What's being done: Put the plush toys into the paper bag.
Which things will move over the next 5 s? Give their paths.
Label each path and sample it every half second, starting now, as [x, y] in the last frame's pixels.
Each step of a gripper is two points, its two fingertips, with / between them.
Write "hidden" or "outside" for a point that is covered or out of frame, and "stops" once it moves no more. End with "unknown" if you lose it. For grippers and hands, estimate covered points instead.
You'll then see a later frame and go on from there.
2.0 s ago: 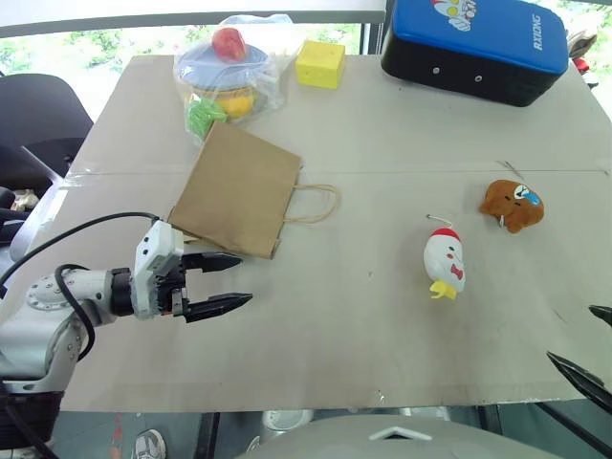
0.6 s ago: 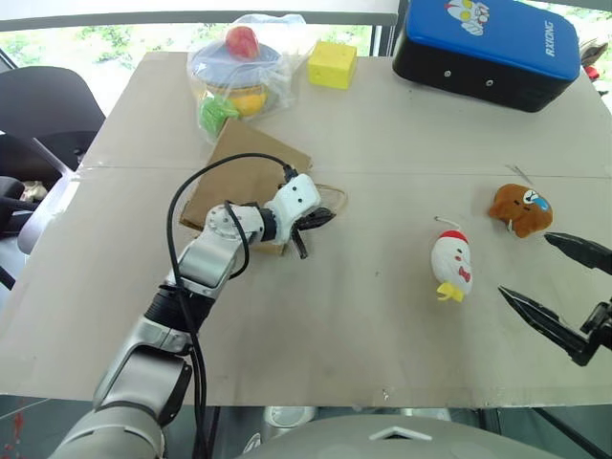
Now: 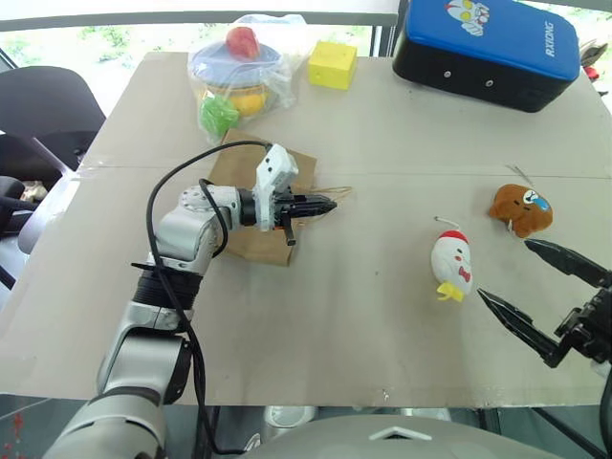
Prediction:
brown paper bag: [258, 197] [260, 198] [270, 208] [280, 218] [267, 217] [267, 219] [280, 212] [304, 196] [324, 172] [317, 173] [333, 175]
white chicken plush toy: [451, 265] [451, 265] [446, 262] [440, 259] [442, 260] [440, 259] [443, 261] [443, 261] [439, 260] [435, 262] [449, 272]
brown bear plush toy: [521, 209] [521, 209] [514, 205] [507, 202] [510, 202] [508, 201] [511, 203] [511, 203] [504, 201] [497, 201] [506, 202]
left gripper: [336, 202]/[338, 206] [328, 205]/[336, 234] [342, 195]/[347, 212] [357, 185]/[359, 190] [346, 185]/[348, 188] [342, 189]/[343, 192] [358, 173]/[360, 177] [388, 143]/[390, 147] [362, 139]/[365, 142] [314, 99]/[318, 103] [358, 114]/[361, 118]
right gripper: [477, 289]/[524, 241] [479, 294]/[528, 247] [446, 243]/[480, 211] [412, 193]/[433, 175] [352, 206]/[358, 197] [337, 228]/[339, 221] [318, 224]/[321, 218] [302, 216]/[305, 210] [309, 197]/[316, 188] [308, 199]/[323, 181] [359, 197]/[387, 177]

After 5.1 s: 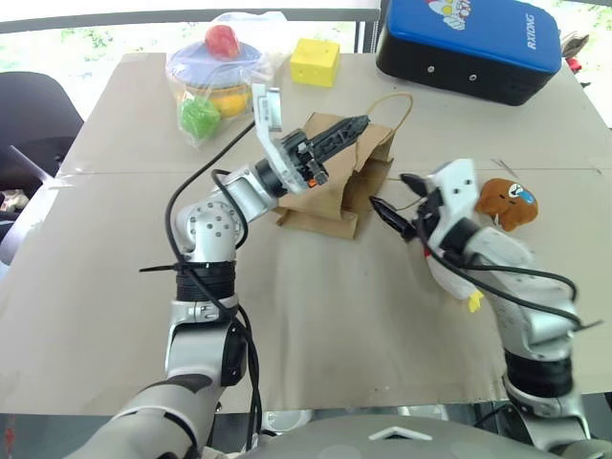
brown paper bag: [337, 176] [332, 174] [325, 171] [322, 175] [320, 182] [326, 188] [329, 189] [331, 189] [329, 188] [312, 173] [288, 160]
white chicken plush toy: [451, 273] [446, 250] [431, 220] [373, 182] [323, 184] [334, 200] [339, 197] [341, 196] [340, 194] [338, 191] hidden
brown bear plush toy: [508, 203] [511, 204] [511, 205] hidden [517, 207] [521, 210] [518, 210] [517, 212] [476, 197] [367, 175] [328, 189]
left gripper: [367, 117]/[370, 120] [361, 120]/[363, 123] [348, 124]/[350, 128] [349, 117]/[352, 121] [352, 112]/[355, 116] [351, 113]/[354, 117] [354, 114]/[357, 118] [357, 114]/[360, 118] [357, 110]/[360, 114] [359, 104]/[362, 107] [354, 107]/[357, 111]
right gripper: [369, 197]/[400, 176] [400, 213]/[435, 192] [425, 224]/[450, 213] [376, 197]/[395, 184] [323, 194]/[332, 182] [441, 220]/[477, 193] [506, 240]/[540, 217] [507, 231]/[523, 207] [476, 210]/[481, 191] [369, 180]/[374, 170] [321, 192]/[326, 180]

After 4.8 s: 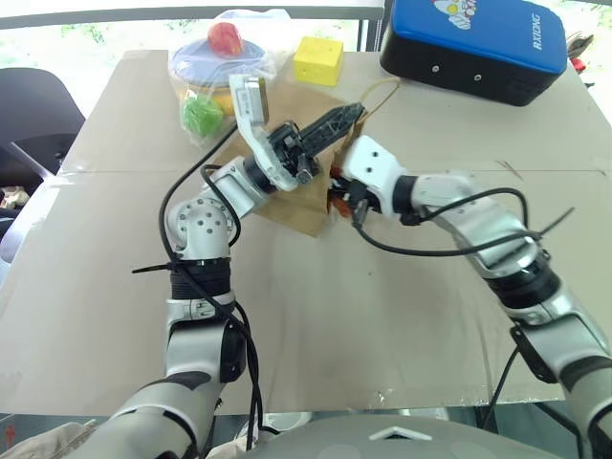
brown paper bag: [292, 158] [282, 164] [304, 184] [307, 187] [301, 185] [298, 179] [298, 179] [306, 177] [323, 169] [337, 165] [349, 163]
white chicken plush toy: hidden hidden hidden [308, 189] hidden [306, 186] [306, 187] [306, 188] hidden hidden [350, 175]
brown bear plush toy: [332, 186] [322, 193] [335, 213] [337, 216] [332, 214] [335, 205] [338, 204] [337, 197] [337, 172] [352, 157] [369, 145]
left gripper: [361, 104]/[364, 108] [343, 111]/[346, 115] [337, 121]/[340, 124] [332, 113]/[335, 118] [329, 110]/[332, 115] [310, 90]/[314, 94] [304, 80]/[308, 84] [303, 82]/[308, 86] [296, 75]/[301, 80] [306, 69]/[310, 73] [321, 62]/[323, 66]
right gripper: [327, 191]/[332, 179] [312, 194]/[317, 182] [364, 208]/[387, 184] [387, 225]/[398, 213] [383, 212]/[386, 209] [395, 186]/[399, 183] [396, 198]/[400, 195] [386, 182]/[390, 180] [396, 115]/[400, 112] [403, 112]/[407, 108] [409, 125]/[413, 121]

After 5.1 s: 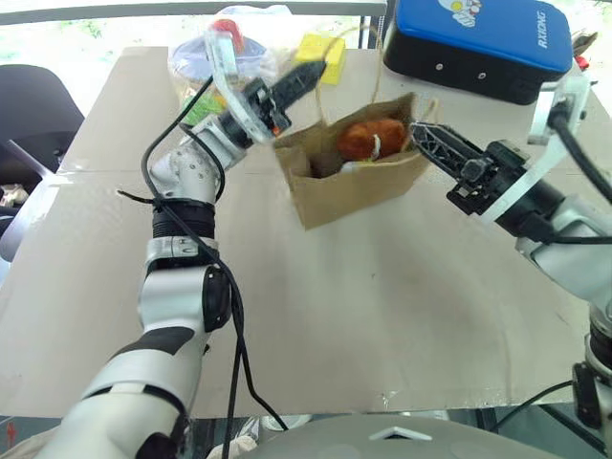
brown paper bag: [352, 163] [371, 189] [395, 221] [400, 228] [402, 228] [414, 225] [406, 201] [402, 163] [361, 186] [343, 173] [349, 189]
white chicken plush toy: [350, 175] [369, 200] hidden hidden hidden hidden hidden hidden hidden hidden hidden
brown bear plush toy: [373, 142] [398, 172] hidden hidden hidden hidden hidden [432, 128] [387, 151] [356, 146] [367, 164]
left gripper: [324, 61]/[326, 65] [287, 99]/[296, 110] [294, 174]/[291, 207] [336, 219]/[321, 276] [372, 248]/[347, 291] [396, 260]/[369, 285] [376, 245]/[369, 252] [361, 163]/[364, 165] [308, 188]/[313, 191] [297, 188]/[301, 191] [292, 201]/[297, 204]
right gripper: [410, 127]/[414, 123] [425, 167]/[459, 142] [428, 197]/[466, 167] [440, 306]/[470, 272] [438, 332]/[465, 310] [440, 311]/[469, 289] [437, 284]/[464, 259] [449, 261]/[474, 226] [439, 302]/[466, 261] [429, 304]/[460, 262] [423, 299]/[455, 257]

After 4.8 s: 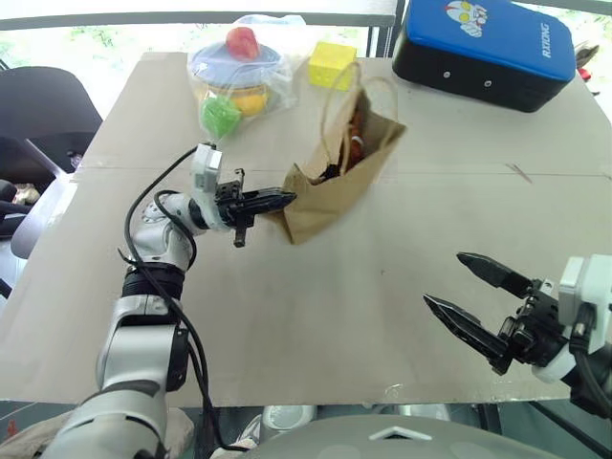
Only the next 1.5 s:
brown paper bag: [339, 172] [363, 215] [368, 228] [365, 225]
brown bear plush toy: [353, 145] [388, 191] [388, 206] [387, 204]
left gripper: [293, 193]/[297, 196] [292, 212]/[297, 217] [298, 217]/[305, 244] [264, 214]/[268, 247]
right gripper: [424, 296]/[456, 254] [423, 304]/[453, 260] [427, 317]/[456, 273] [441, 305]/[476, 262]

